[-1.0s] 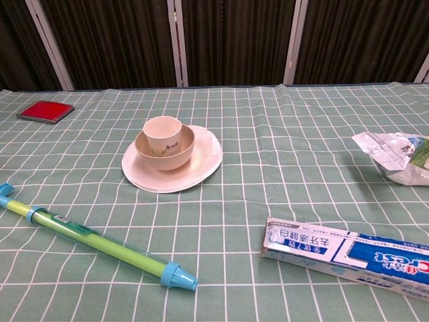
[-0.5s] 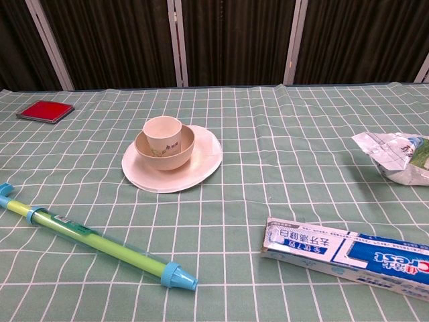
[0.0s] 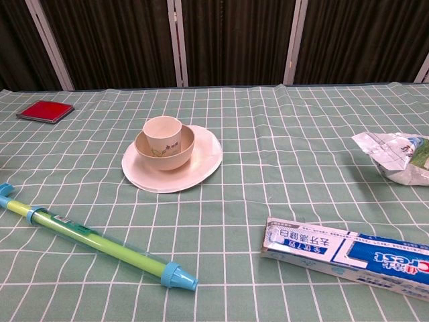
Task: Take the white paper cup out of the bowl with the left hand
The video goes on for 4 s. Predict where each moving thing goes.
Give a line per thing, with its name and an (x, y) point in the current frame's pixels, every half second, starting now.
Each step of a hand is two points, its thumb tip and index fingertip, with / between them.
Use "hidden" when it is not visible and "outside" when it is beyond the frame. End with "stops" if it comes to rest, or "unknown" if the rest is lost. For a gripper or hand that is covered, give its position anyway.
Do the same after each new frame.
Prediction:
white paper cup: (164, 140) (164, 140) (164, 139) (166, 138) (168, 123) (101, 92) (74, 122) (65, 144) (65, 144)
left robot hand: outside (73, 125)/(92, 86) (131, 139)/(141, 115) (164, 144)/(169, 127) (158, 138)/(160, 129) (88, 108)/(88, 99) (61, 135)/(60, 127) (51, 148)/(59, 129) (42, 141)/(65, 92)

